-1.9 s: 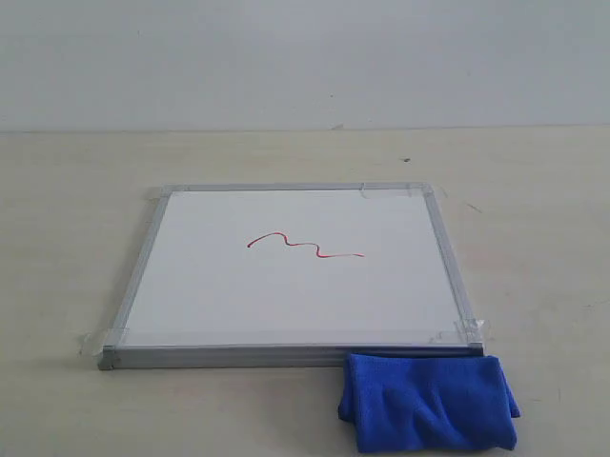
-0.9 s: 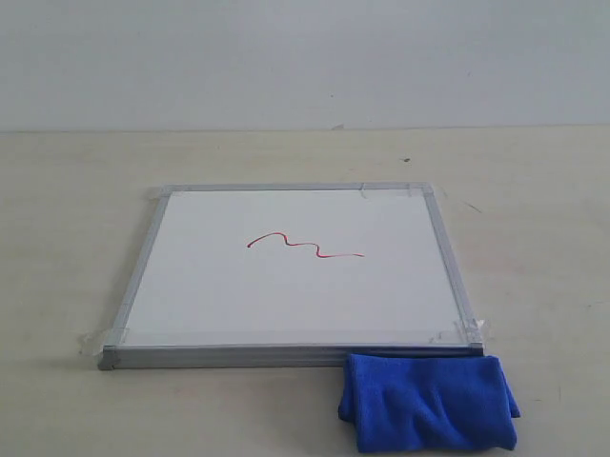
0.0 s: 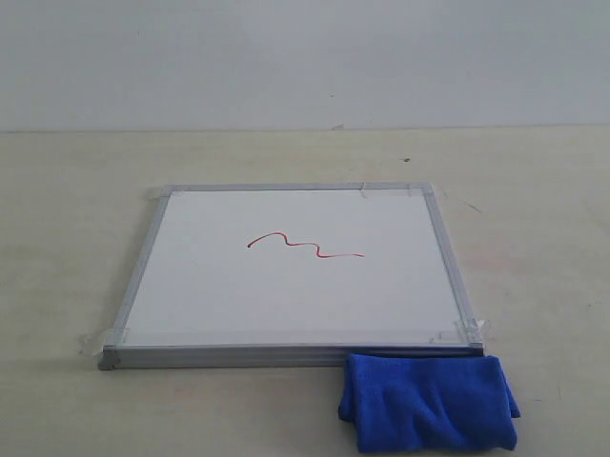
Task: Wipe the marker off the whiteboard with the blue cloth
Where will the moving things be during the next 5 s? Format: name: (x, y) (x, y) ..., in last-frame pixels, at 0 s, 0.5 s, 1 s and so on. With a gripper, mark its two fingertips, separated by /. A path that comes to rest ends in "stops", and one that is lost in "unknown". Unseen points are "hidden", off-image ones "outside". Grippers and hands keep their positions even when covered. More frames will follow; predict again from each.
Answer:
blue cloth: (429, 402) (429, 402) (429, 402) (429, 402) (429, 402) (429, 402) (429, 402) (426, 391) (401, 314) (349, 265) (310, 241)
robot's right gripper: outside outside (535, 193)/(535, 193) (449, 324)/(449, 324) (418, 370)/(465, 349) (374, 418)/(418, 376) (398, 415)/(449, 380) (406, 419)/(445, 399) (421, 380)/(429, 375) (320, 186)/(327, 183) (309, 270)/(315, 266)

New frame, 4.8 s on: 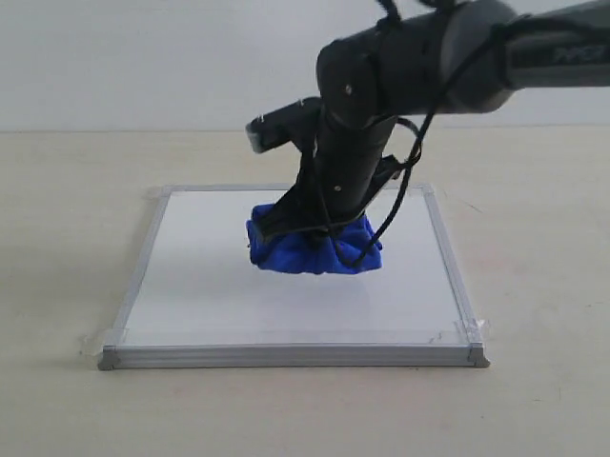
blue cloth: (315, 240) (303, 242) (292, 243) (283, 236) (297, 221) (295, 215) (251, 228) (240, 230) (253, 221) (258, 221) (296, 223)
robot's right gripper: (310, 241)/(316, 238) (359, 249)/(366, 248) (335, 242)/(341, 240) (306, 235)/(312, 234) (290, 225)/(295, 224) (236, 234)/(241, 232) (291, 217)/(297, 216) (284, 220)/(290, 218) (249, 223)/(254, 220) (262, 223)/(267, 220) (267, 217)/(271, 214)

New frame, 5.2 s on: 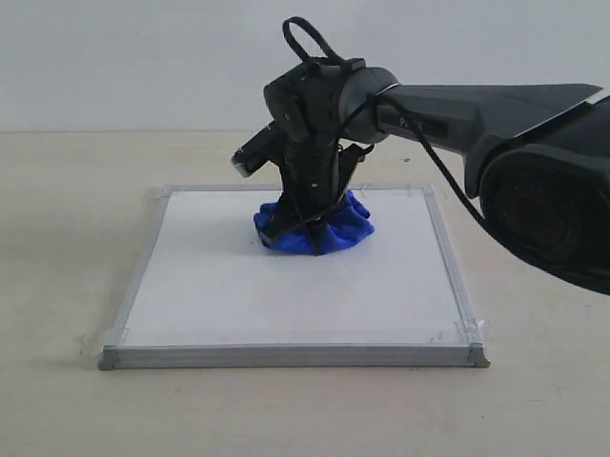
blue cloth: (314, 224) (296, 217) (246, 233) (244, 230) (374, 170) (450, 171) (465, 209) (479, 248) (482, 254) stops
robot's right gripper: (312, 236)/(316, 232) (210, 229)/(215, 226) (260, 227)/(265, 224) (241, 242)/(245, 239) (373, 138)/(376, 134) (500, 175)/(497, 169) (503, 217)/(499, 212) (482, 238)/(477, 233) (487, 259)/(460, 217) (465, 191)/(464, 118) (456, 147)/(458, 146)

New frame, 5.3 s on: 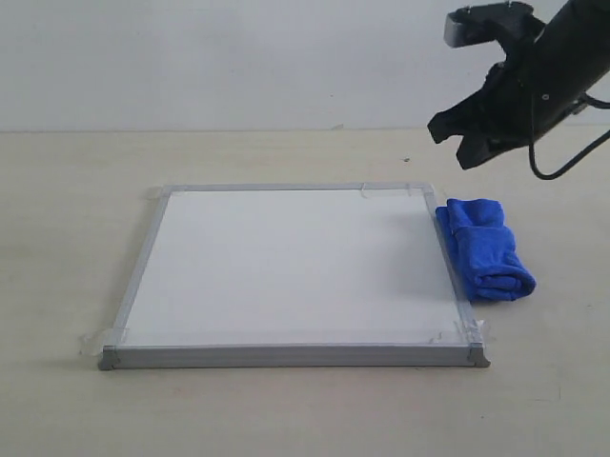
robot's right gripper: (461, 161)/(462, 161) (484, 255)/(484, 255) (501, 259)/(501, 259) (511, 275)/(511, 275) (501, 238)/(501, 238) (508, 289)/(508, 289) (478, 280)/(478, 280) (534, 219)/(534, 219) (608, 133)/(608, 133) outside outside

